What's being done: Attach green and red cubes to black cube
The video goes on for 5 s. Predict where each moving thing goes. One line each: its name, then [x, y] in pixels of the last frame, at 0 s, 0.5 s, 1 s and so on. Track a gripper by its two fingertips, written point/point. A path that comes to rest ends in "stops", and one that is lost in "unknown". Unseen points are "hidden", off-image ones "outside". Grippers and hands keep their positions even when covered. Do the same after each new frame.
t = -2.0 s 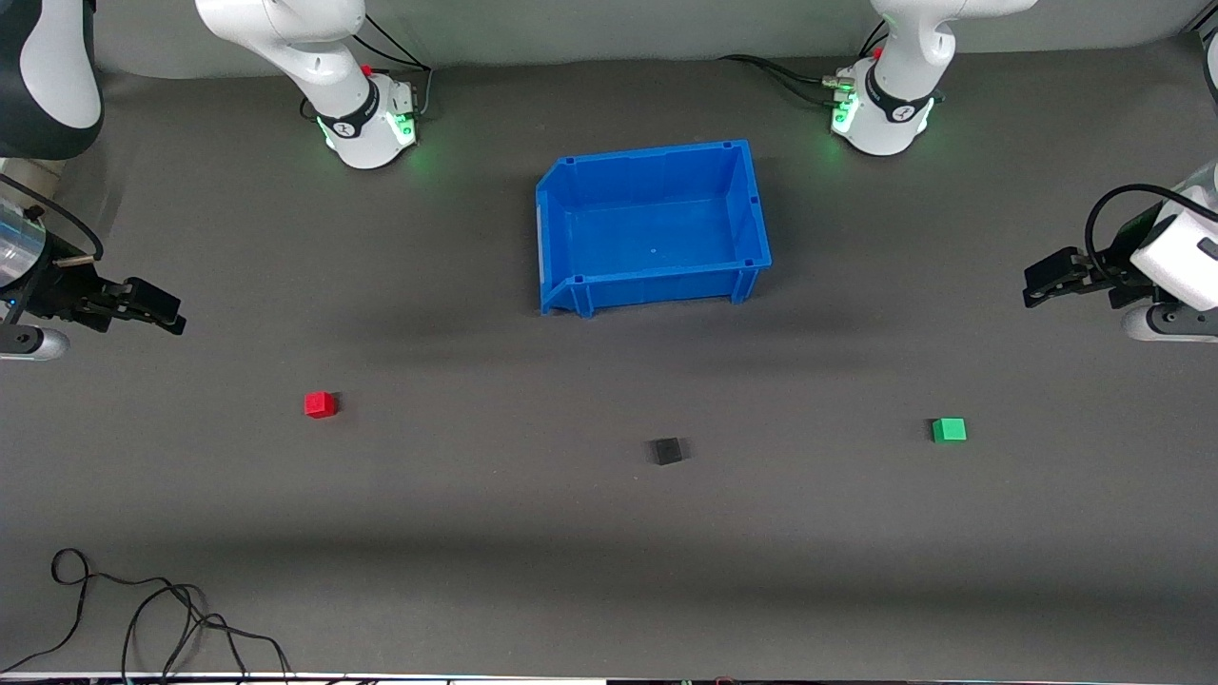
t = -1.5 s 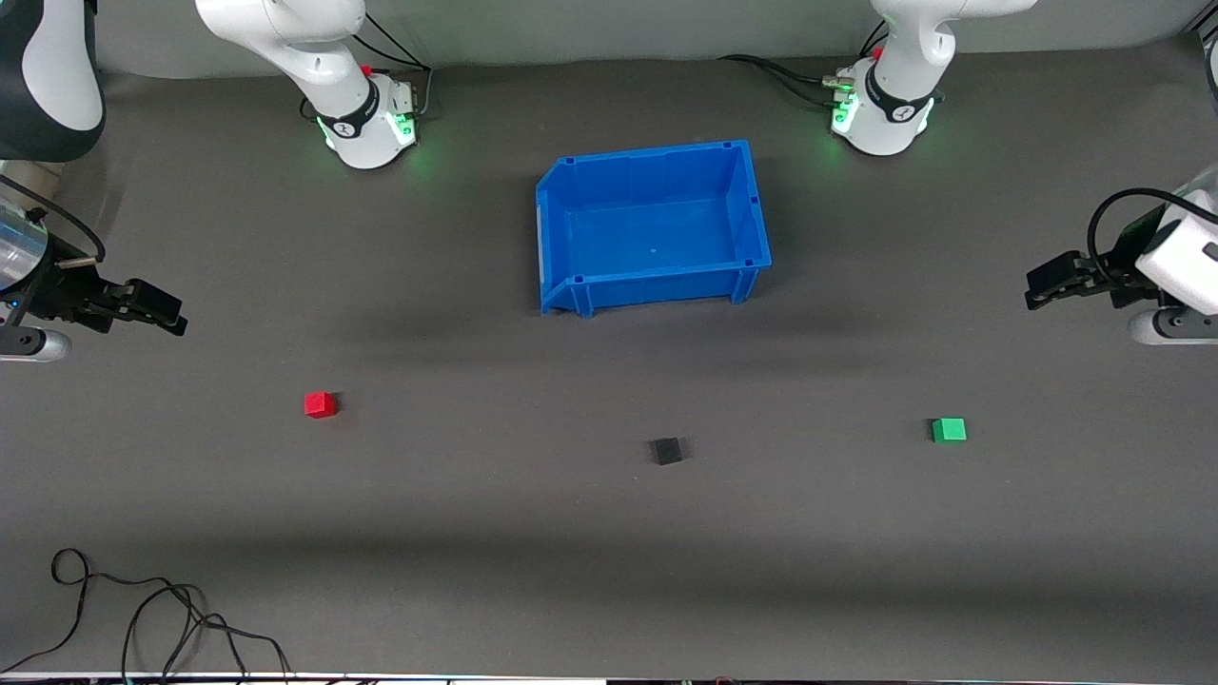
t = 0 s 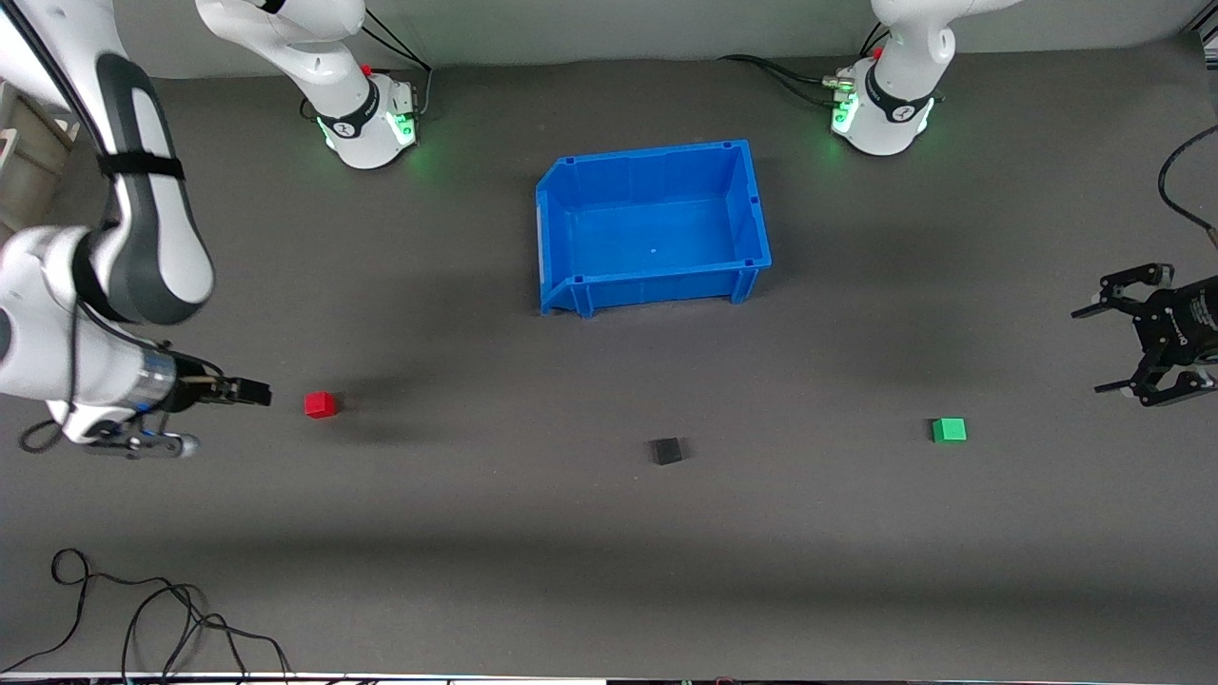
red cube: [320, 403] [320, 403] [320, 403] [320, 403] [320, 403] [323, 402] [321, 403] [328, 415] [377, 434] [455, 442] [534, 450]
green cube: [950, 430] [950, 430] [950, 430] [950, 430] [950, 430] [946, 431] [912, 435] [825, 440] [759, 440] [727, 444] [695, 447]
robot's left gripper: [1097, 387]/[1076, 319] [1041, 403]/[1027, 343] [1002, 430]/[990, 376] [976, 441]/[965, 391] [962, 449]/[950, 400] [950, 439]/[944, 416] [920, 450]/[915, 428] [819, 457]/[816, 435] [749, 452]/[746, 431] [706, 455]/[701, 434] [691, 462]/[686, 441]
robot's right gripper: [211, 396]/[266, 399] [264, 416]/[313, 418] [298, 418]/[344, 420] [309, 416]/[347, 418] [312, 414]/[346, 416] [318, 414]/[339, 416] [318, 414]/[338, 416] [298, 422]/[318, 426] [376, 448]/[385, 465] [465, 450]/[465, 474] [533, 442]/[531, 466]

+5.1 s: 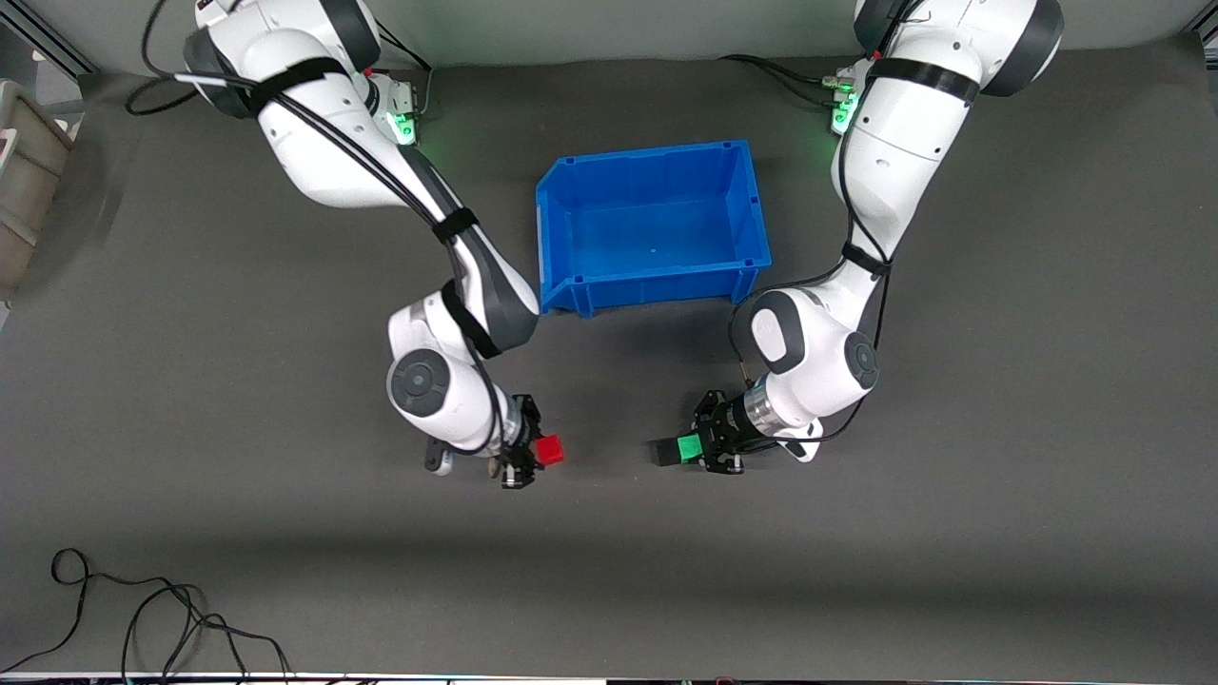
red cube: [548, 451] [578, 446] [598, 431] [600, 434] stops
green cube: [689, 447] [670, 435] [661, 430] stops
black cube: [666, 451] [645, 437] [636, 434] stops
robot's left gripper: [690, 461]/[685, 440] [670, 449]/[668, 428] [660, 444]/[657, 423] [654, 441]/[653, 420] [648, 438]/[647, 417] [650, 440]/[648, 419] [651, 440]/[648, 419] [653, 445]/[649, 420] [653, 448]/[649, 418] [653, 447]/[649, 421] [673, 464]/[668, 414]
robot's right gripper: [541, 443]/[539, 467] [569, 440]/[565, 463] [589, 423]/[586, 444] [589, 426]/[585, 447] [594, 435]/[588, 456] [594, 435]/[589, 456] [594, 435]/[589, 456] [594, 435]/[589, 456] [596, 433]/[592, 454] [601, 427]/[597, 448] [600, 421]/[594, 452]

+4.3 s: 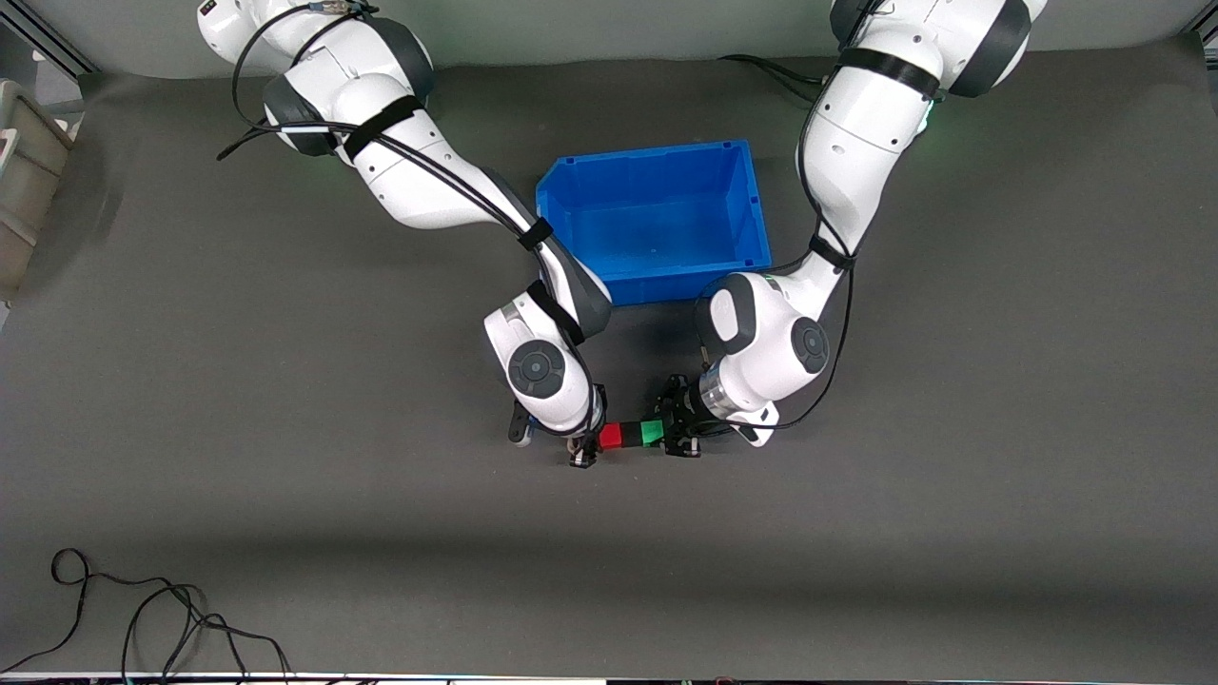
robot's left gripper: [652, 445]/[649, 424] [663, 460]/[657, 412] [727, 471]/[728, 419] [907, 434]/[928, 383] [1011, 374]/[1054, 338] [1049, 349]/[1116, 340] [1056, 326]/[1134, 325] [1038, 316]/[1115, 316] [1028, 310]/[1107, 312] stops
robot's right gripper: [601, 428]/[597, 449] [601, 425]/[597, 447] [582, 429]/[570, 481] [443, 389]/[446, 456] [239, 334]/[263, 399] [86, 329]/[139, 360] [80, 364]/[149, 373] [101, 350]/[171, 353] [92, 336]/[164, 338] [100, 337]/[172, 339] [106, 332]/[176, 333]

